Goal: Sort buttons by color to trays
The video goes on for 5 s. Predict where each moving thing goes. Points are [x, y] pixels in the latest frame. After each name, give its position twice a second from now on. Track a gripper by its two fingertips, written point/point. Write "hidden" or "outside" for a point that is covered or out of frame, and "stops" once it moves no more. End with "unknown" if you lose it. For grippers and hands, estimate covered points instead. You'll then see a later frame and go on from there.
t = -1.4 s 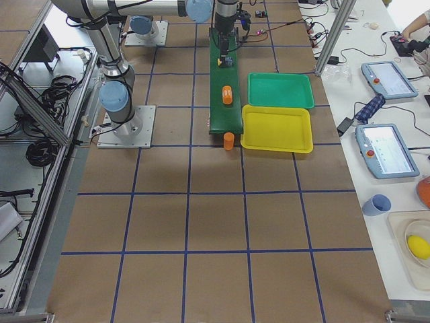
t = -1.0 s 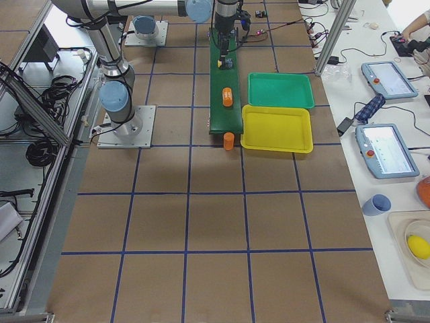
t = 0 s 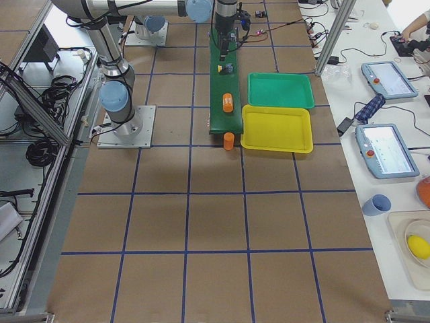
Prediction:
orange cylinder with white print: [228, 103] [228, 106] [228, 108] [228, 111] [228, 114] [229, 118] [229, 121] [229, 124] [234, 136] [238, 147] [240, 152]
plain orange cylinder: [228, 141] [228, 141] [228, 141] [228, 141] [228, 141] [228, 141] [228, 141] [228, 142] [227, 149] [226, 156] [225, 159]
yellow push button: [225, 69] [225, 71] [226, 73] [226, 76] [226, 78] [225, 81] [225, 83] [225, 86] [239, 90] [253, 94] [263, 101]
green push button: hidden hidden hidden hidden hidden hidden hidden [232, 13] [231, 17] [230, 21] [229, 24]
robot's left gripper: [221, 4]/[222, 11] [219, 8]/[219, 15] [219, 11]/[219, 18] [220, 15]/[221, 19] [224, 10]/[224, 13] [232, 3]/[231, 6] [234, 10]/[233, 13] [233, 14]/[232, 18] [233, 17]/[233, 21] [230, 20]/[233, 23] [227, 27]/[232, 29]
robot's right gripper: [220, 48]/[222, 61] [221, 50]/[223, 62] [226, 52]/[228, 65] [232, 56]/[234, 69] [231, 64]/[232, 77] [228, 66]/[231, 78] [227, 73]/[231, 84] [230, 80]/[232, 86] [239, 77]/[241, 81] [259, 85]/[261, 89] [274, 103]/[276, 108]

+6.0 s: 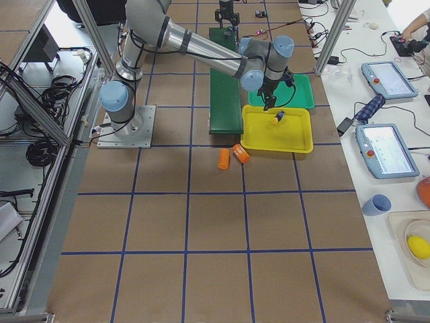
yellow push button: hidden hidden [230, 70] [230, 71] [230, 74] [230, 76] [230, 79] [230, 82] [230, 84] [232, 87] [250, 98]
green push button: [261, 13] [261, 13] [261, 13] [261, 13] [261, 13] [261, 13] [261, 13] [261, 13] [262, 13] [261, 12] [251, 7]
robot's left gripper: [223, 31]/[233, 33] [226, 19]/[238, 23] outside/[241, 7] outside/[243, 3] outside/[250, 2] [255, 2]/[255, 9] [258, 6]/[258, 13] [259, 10]/[258, 17] [258, 16]/[258, 21] [258, 14]/[258, 16] [254, 2]/[253, 5]
robot's right gripper: [262, 97]/[268, 110] [241, 84]/[246, 97] [228, 77]/[231, 90] [227, 76]/[229, 89] [224, 75]/[227, 88] [224, 76]/[226, 88] [228, 74]/[231, 86] [231, 76]/[233, 89] [231, 76]/[233, 89] [231, 81]/[233, 90] [246, 79]/[247, 85]

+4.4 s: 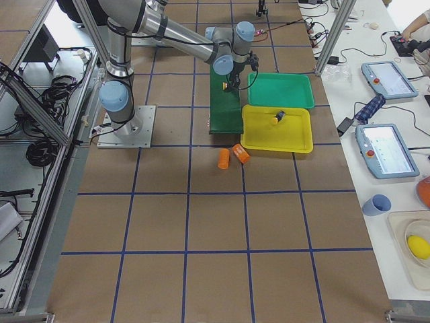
yellow push button: [230, 86] [248, 97] [266, 108] [272, 120] [273, 131] stops
green push button: hidden hidden [230, 57] [230, 59] [230, 61] hidden hidden [230, 70] [230, 72] [230, 75] [230, 78]
green push button: [262, 12] [252, 8] [242, 3] [237, 9] [233, 17] [227, 23] hidden hidden hidden hidden hidden
robot's left gripper: [259, 15]/[258, 18] [255, 2]/[254, 5] [241, 5]/[241, 8] [233, 12]/[232, 15] [230, 19]/[229, 23] [225, 25]/[224, 28] [222, 27]/[221, 30] [224, 24]/[221, 30] [226, 10]/[223, 17] outside/[227, 0] outside
robot's right gripper: [231, 80]/[233, 90] [243, 79]/[244, 85] [266, 95]/[268, 101] [272, 118]/[275, 125] [271, 116]/[278, 129] [260, 101]/[268, 115] [238, 83]/[245, 96] [221, 74]/[230, 85] [215, 72]/[228, 80] [218, 73]/[234, 78] [223, 77]/[239, 80]

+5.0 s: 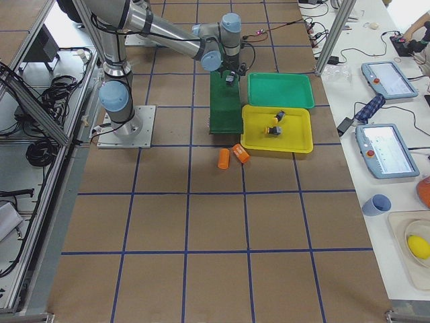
green push button: [230, 78] [233, 78] [235, 78] [241, 80] [261, 90] [265, 98] stops
robot's right gripper: [223, 77]/[239, 80] [222, 81]/[235, 84] [224, 84]/[231, 85] [238, 80]/[245, 82] [257, 92]/[265, 94] [256, 93]/[272, 98] [250, 86]/[266, 93] [238, 79]/[252, 89] [227, 79]/[235, 91] [225, 81]/[228, 94] [228, 81]/[230, 94]

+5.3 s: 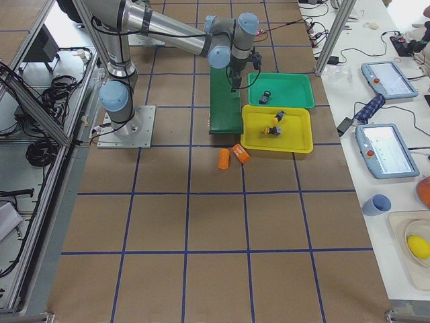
green push button: hidden hidden hidden [225, 69] [225, 71] [225, 74] [225, 76] [225, 79] [225, 81] [225, 84] [226, 86]
robot's right gripper: [230, 79]/[233, 92] [233, 77]/[235, 90] [232, 78]/[234, 91] [231, 78]/[233, 91] [229, 80]/[231, 93] [226, 84]/[229, 97] [226, 84]/[229, 97] [226, 83]/[228, 96] [225, 78]/[226, 90] stops

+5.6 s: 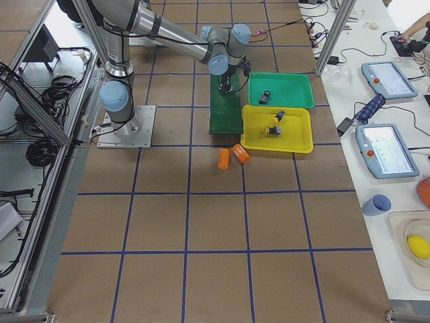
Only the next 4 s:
green push button: [226, 88] [239, 87] [253, 85] [269, 82] [278, 86] [283, 94] stops
robot's left gripper: outside outside outside outside outside outside/[234, 1] outside/[233, 1] outside outside
robot's right gripper: [222, 84]/[222, 93] [227, 84]/[228, 90] [250, 85]/[251, 90] [269, 79]/[270, 84] [271, 75]/[273, 86] [264, 66]/[267, 78] [249, 50]/[251, 61] [243, 42]/[245, 55] [242, 43]/[244, 57]

